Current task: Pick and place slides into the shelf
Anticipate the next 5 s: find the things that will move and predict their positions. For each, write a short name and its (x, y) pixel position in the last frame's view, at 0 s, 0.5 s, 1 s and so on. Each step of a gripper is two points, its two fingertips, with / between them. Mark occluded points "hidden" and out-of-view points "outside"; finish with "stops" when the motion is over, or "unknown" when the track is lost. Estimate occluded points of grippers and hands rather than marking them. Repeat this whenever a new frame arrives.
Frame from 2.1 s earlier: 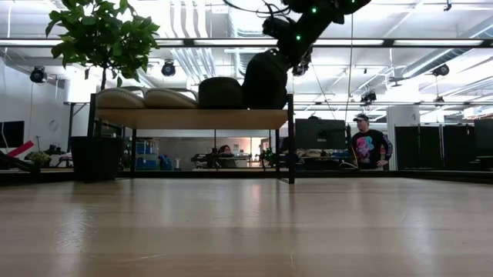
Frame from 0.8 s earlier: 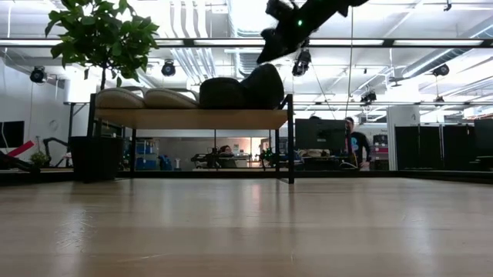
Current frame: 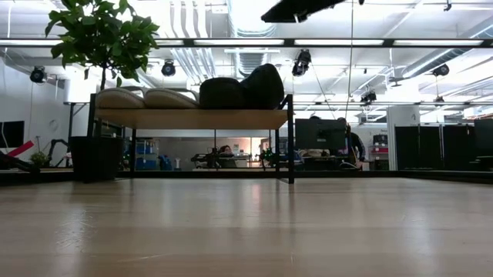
robot's left gripper: outside outside outside outside outside outside outside outside (178, 31)/(189, 38) (173, 60)/(178, 71) (175, 76)/(177, 91)
robot's right gripper: (261, 18)/(264, 20) (274, 21)/(280, 25) (256, 13)/(260, 21) (214, 13)/(216, 23) (213, 18)/(215, 29) (224, 28)/(226, 34) (259, 25)/(262, 30) (264, 14)/(268, 21) (266, 17)/(269, 25) (267, 19)/(270, 27) (266, 23)/(269, 32)

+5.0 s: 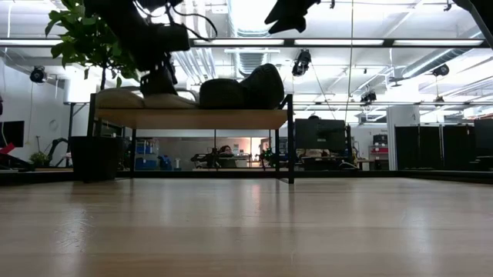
robot's left gripper: (175, 76)/(177, 91) (176, 70)/(179, 84) (182, 86)/(182, 88) (179, 76)/(179, 76) (171, 75)/(171, 75) (173, 78)/(173, 78) (177, 70)/(180, 73) (181, 5)/outside outside outside outside
robot's right gripper: (266, 23)/(269, 32) (264, 25)/(267, 34) (264, 25)/(267, 34) (265, 25)/(267, 34) (265, 25)/(267, 34) (264, 25)/(267, 34) (265, 25)/(267, 34) (265, 27)/(267, 37) (270, 51)/(269, 57) (269, 74)/(270, 78) (273, 89)/(274, 90)

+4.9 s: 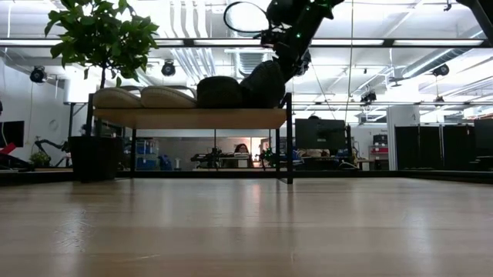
black slide sandal: (263, 85) (268, 78) (282, 76) (287, 76) (277, 78) (269, 80) stops
robot's right gripper: (271, 90)/(273, 91) (268, 74)/(268, 74) (282, 55)/(282, 55) (287, 66)/(287, 66) (276, 65)/(276, 65) (257, 71)/(257, 71) (251, 74)/(252, 73) (250, 70)/(252, 67) (255, 68)/(257, 64) (259, 30)/(261, 34) outside

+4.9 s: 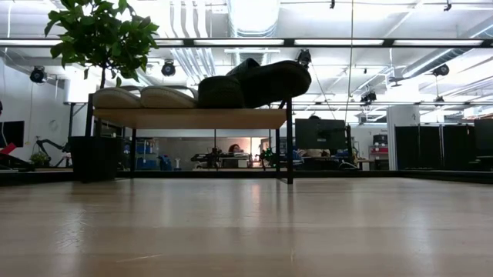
black slide sandal: (268, 82) (268, 82) (268, 82) (267, 83) (267, 84) (267, 83) (268, 84) (267, 82) (263, 75) (260, 68) (259, 68)
robot's right gripper: outside outside (320, 13)/(313, 32) (303, 51)/(302, 49) (286, 73)/(288, 66) (290, 75)/(292, 66) (292, 82)/(295, 74) (291, 85)/(291, 83) (285, 34)/(287, 33) (270, 38)/(274, 38) (275, 65)/(279, 65)

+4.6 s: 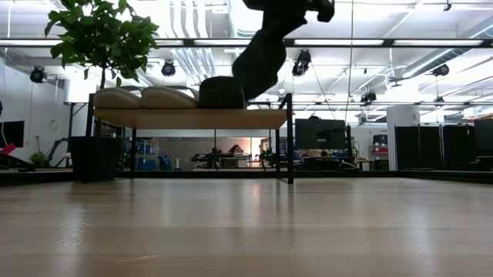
black slide sandal: (259, 66) (259, 69) (258, 71) (257, 75) (274, 70) (284, 70) (285, 74) (286, 79) (286, 82) (283, 84) (281, 85)
robot's right gripper: (266, 41)/(270, 42) (275, 66)/(279, 65) (254, 62)/(258, 63) (257, 54)/(261, 54) (280, 36)/(283, 35) (306, 56)/(306, 54) (310, 70)/(310, 68) (310, 68)/(309, 66) (304, 65)/(303, 62) (291, 56)/(291, 53) (272, 36)/(275, 36)

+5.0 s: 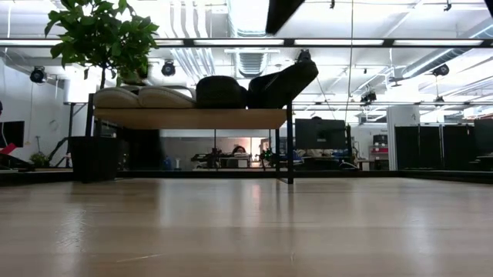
black slide sandal: (281, 85) (281, 85) (281, 85) (281, 85) (281, 86) (281, 85) (277, 86) (274, 87) stops
robot's right gripper: (272, 36)/(275, 36) (297, 4)/(298, 4) (320, 43)/(320, 43) (320, 63)/(320, 63) (309, 61)/(309, 61) (322, 66)/(322, 66) (311, 72)/(311, 72) (295, 65)/(295, 65) (307, 57)/(307, 57) (304, 79)/(304, 79) (294, 91)/(294, 91)

